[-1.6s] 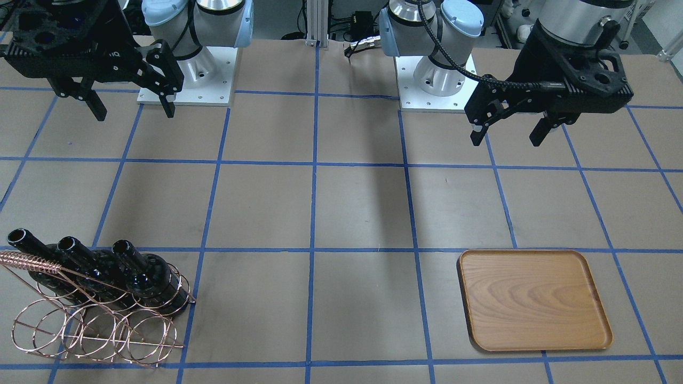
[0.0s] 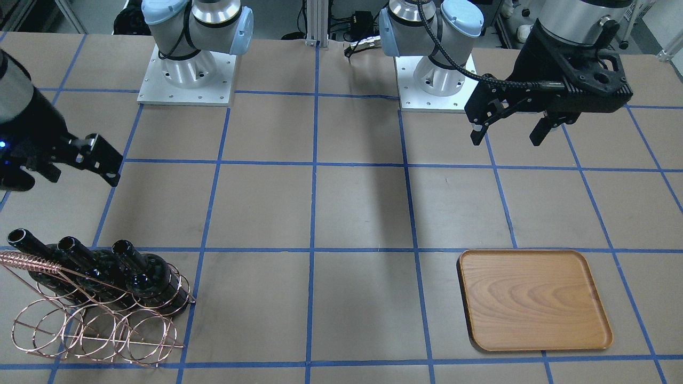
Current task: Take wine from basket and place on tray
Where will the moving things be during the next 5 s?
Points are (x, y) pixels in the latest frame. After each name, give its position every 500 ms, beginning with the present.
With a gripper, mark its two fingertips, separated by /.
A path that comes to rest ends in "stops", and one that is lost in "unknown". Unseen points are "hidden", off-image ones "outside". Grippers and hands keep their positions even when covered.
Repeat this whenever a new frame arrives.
dark wine bottle: (102, 271) (102, 271) (102, 271) (102, 271) (102, 271) (102, 270) (100, 267) (96, 256) (89, 214) (186, 205) (282, 197)
robot's right gripper: (118, 180)/(62, 176) (103, 221)/(47, 218) (106, 237)/(51, 232) (106, 246)/(55, 242) (99, 251)/(57, 248) (98, 252)/(66, 251) (95, 251)/(75, 251) (85, 243)/(64, 243) (62, 165)/(38, 165) (140, 120)/(118, 118) (282, 147)/(262, 145)

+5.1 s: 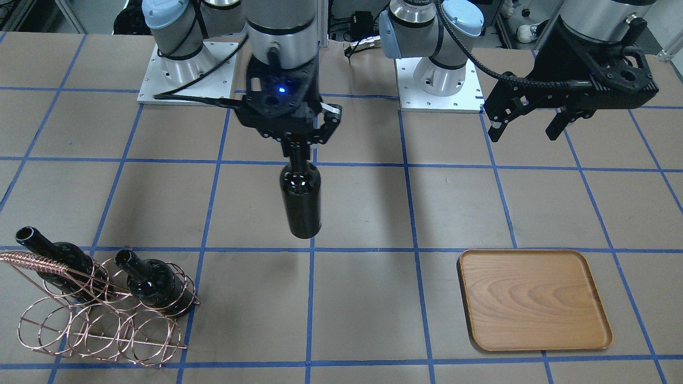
dark wine bottle: (301, 195) (323, 198) (344, 202) (350, 205) (350, 205) (350, 205) (350, 205) (350, 205) (353, 206) (360, 209) (367, 213)
robot's left gripper: (545, 138)/(493, 139) (551, 135)/(499, 137) (551, 135)/(499, 137) (550, 134)/(498, 135) (542, 134)/(491, 135) (502, 146)/(451, 148) (428, 163)/(378, 166) (393, 172)/(346, 175) (379, 174)/(339, 177) (371, 175)/(342, 177) (370, 177)/(353, 177)
robot's right gripper: (303, 153)/(284, 150) (358, 170)/(341, 167) (360, 169)/(344, 166) (365, 173)/(345, 169) (369, 176)/(321, 173) (241, 162)/(184, 162) (160, 111)/(98, 109) (157, 101)/(94, 98) (189, 108)/(129, 104) (192, 115)/(134, 111) (191, 118)/(133, 114)

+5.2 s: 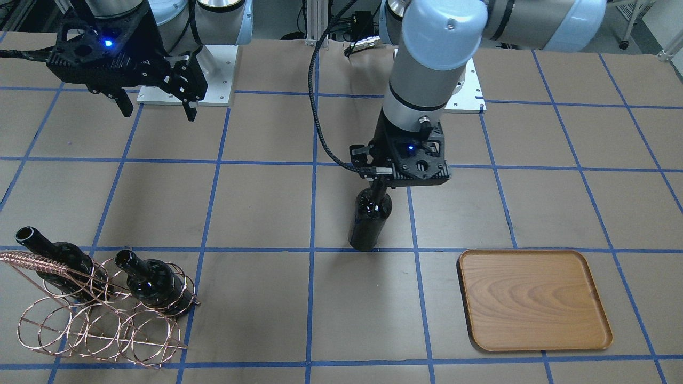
dark wine bottle: (370, 214) (464, 248) (533, 272) (547, 274) (561, 277) (564, 280) stops
robot's left gripper: (391, 183)/(374, 184) (498, 212)/(479, 211) (591, 253)/(572, 250) (612, 264)/(594, 262) (610, 256)/(592, 253) (612, 261)/(593, 258) (616, 257)/(587, 253) (634, 219)/(580, 212) (581, 132)/(525, 127) (524, 141)/(471, 141) (525, 146)/(471, 148)

